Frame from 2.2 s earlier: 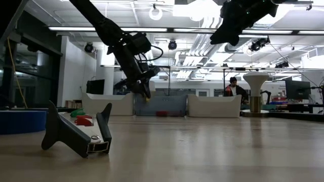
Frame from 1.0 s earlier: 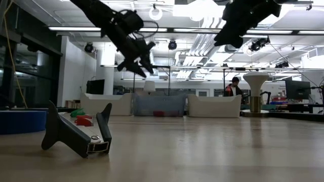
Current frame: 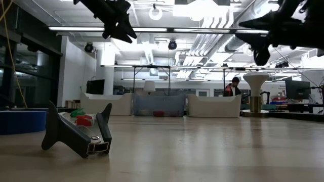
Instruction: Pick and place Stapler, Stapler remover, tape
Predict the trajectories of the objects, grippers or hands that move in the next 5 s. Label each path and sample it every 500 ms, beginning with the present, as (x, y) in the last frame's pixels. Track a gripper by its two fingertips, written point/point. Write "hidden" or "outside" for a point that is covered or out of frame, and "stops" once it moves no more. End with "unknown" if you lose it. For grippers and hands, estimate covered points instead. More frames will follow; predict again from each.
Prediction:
robot's left gripper: (131, 42)/(136, 38) (129, 38)/(133, 34) (127, 36)/(132, 32) (129, 35)/(133, 30) (128, 32)/(132, 27) (124, 31)/(129, 26) (118, 38)/(123, 33) (112, 46)/(116, 38) (105, 56)/(111, 50) (103, 75)/(106, 70) (104, 84)/(106, 76)
robot's right gripper: (237, 26)/(234, 35) (247, 29)/(245, 37) (243, 37)/(243, 44) (240, 39)/(240, 45) (241, 50)/(241, 56) (241, 57)/(242, 62) (242, 59)/(243, 66) stops

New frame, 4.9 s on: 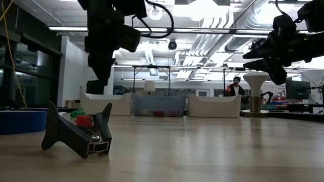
small red stapler: (84, 121) (84, 121) (84, 121) (83, 121) (91, 116) (117, 104) (143, 92) (148, 91) (147, 93) (146, 96) (148, 95)
robot's left gripper: (104, 83)/(105, 76) (89, 98)/(89, 92) (88, 115)/(87, 114) (91, 120)/(90, 121) (86, 124)/(86, 124) (98, 114)/(98, 114) (149, 92)/(150, 91) (157, 85)/(158, 85) (154, 85)/(155, 85) (148, 97)/(149, 96) (148, 97)/(152, 96)

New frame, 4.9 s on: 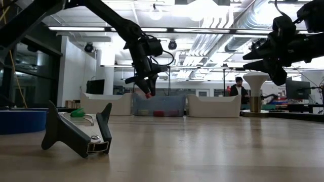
small green stapler: (78, 113) (78, 113) (78, 113) (78, 113) (78, 113) (78, 113) (78, 113) (78, 113) (88, 108) (102, 102) (121, 92)
robot's left gripper: (148, 96)/(152, 96) (148, 97)/(152, 96) (145, 98)/(153, 95) (122, 83)/(131, 82) (92, 85)/(100, 85) (75, 98)/(83, 100) (72, 108)/(80, 111) (74, 112)/(81, 115) (76, 113)/(82, 115) (85, 113)/(87, 113) (122, 91)/(124, 90)

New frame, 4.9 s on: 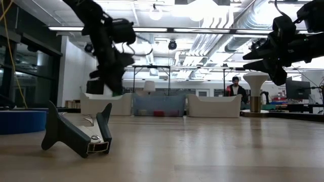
small green stapler: (117, 93) (140, 87) (147, 93) (146, 95) (146, 105) (145, 111) stops
robot's left gripper: (116, 94)/(118, 94) (138, 88)/(141, 88) (146, 94)/(149, 93) (144, 99)/(147, 98) (143, 99)/(150, 97) (142, 90)/(149, 87) (120, 74)/(126, 73) (103, 66)/(107, 63) (107, 64)/(97, 57) (105, 47)/(81, 34) (111, 43)/(30, 25)

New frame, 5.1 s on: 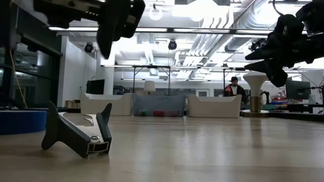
black staple remover: (78, 132) (78, 132) (78, 132) (78, 132) (78, 132) (78, 132) (91, 131) (114, 121) (126, 99) (132, 82) (120, 86)
robot's left gripper: (105, 49)/(17, 36) (115, 80)/(24, 80) (117, 88)/(33, 90) (115, 111)/(28, 117) (114, 118)/(26, 126) (117, 119)/(35, 126) (106, 121)/(54, 123) (136, 108)/(126, 107) (147, 91)/(146, 90) (126, 80)/(127, 80) (112, 85)/(116, 85)

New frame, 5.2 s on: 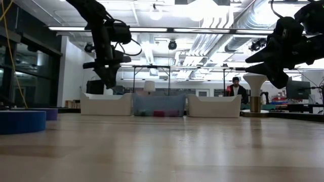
black staple remover: (115, 87) (105, 96) (106, 102) hidden hidden hidden hidden hidden hidden hidden hidden
robot's left gripper: (108, 86)/(111, 86) (100, 94)/(104, 94) (102, 98)/(106, 99) (104, 97)/(109, 99) (102, 96)/(108, 98) (87, 80)/(97, 78) (62, 78)/(71, 79) (42, 101)/(50, 102) (39, 106)/(43, 104) (45, 108)/(49, 107) (36, 114)/(39, 114)

